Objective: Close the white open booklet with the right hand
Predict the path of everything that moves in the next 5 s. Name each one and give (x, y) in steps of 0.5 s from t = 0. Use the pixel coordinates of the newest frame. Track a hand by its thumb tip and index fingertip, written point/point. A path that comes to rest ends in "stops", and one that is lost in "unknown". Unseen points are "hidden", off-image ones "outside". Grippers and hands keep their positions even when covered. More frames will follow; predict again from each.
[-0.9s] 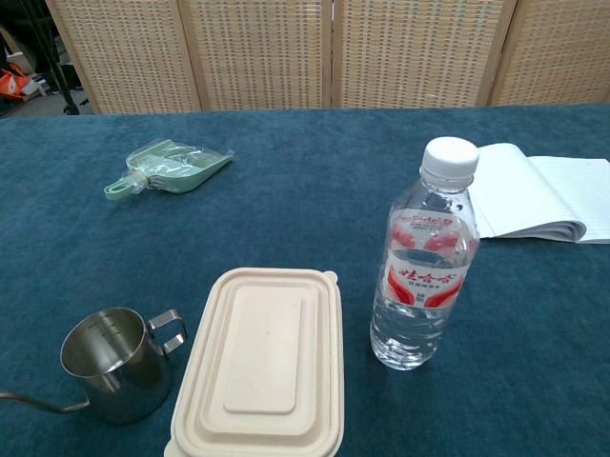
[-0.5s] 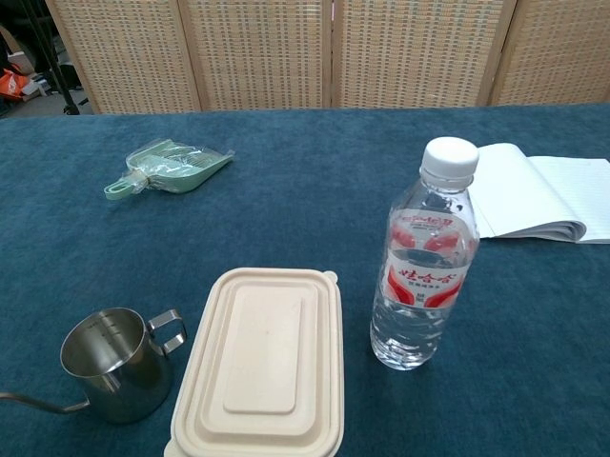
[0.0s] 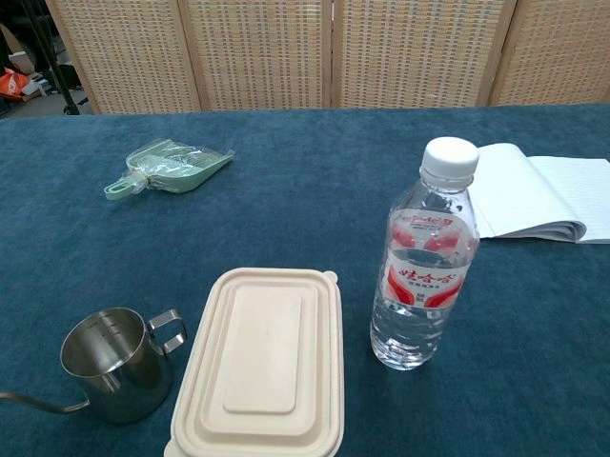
white booklet with yellow-striped cover: (545, 194) (545, 194) (545, 194) (545, 194) (545, 194) (545, 194) (545, 194) (545, 194) (546, 191) (547, 181) (556, 171)
right robot hand: outside outside (588, 267)/(551, 162) (517, 250)/(489, 152) (506, 252)/(481, 162) (507, 244)/(485, 159) (513, 241)/(493, 159) (512, 242)/(494, 161) (515, 236)/(500, 155) (529, 215)/(519, 146) (548, 194)/(544, 131)

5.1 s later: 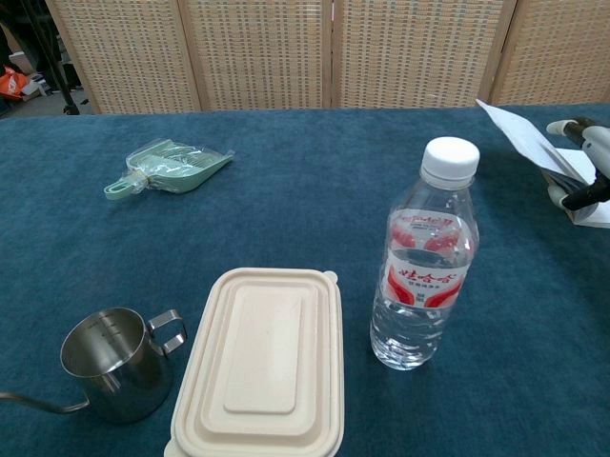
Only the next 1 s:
white booklet with yellow-striped cover: (559, 169) (574, 162) (583, 173)
right robot hand: (552, 190)/(549, 128) (588, 160)/(593, 115) outside

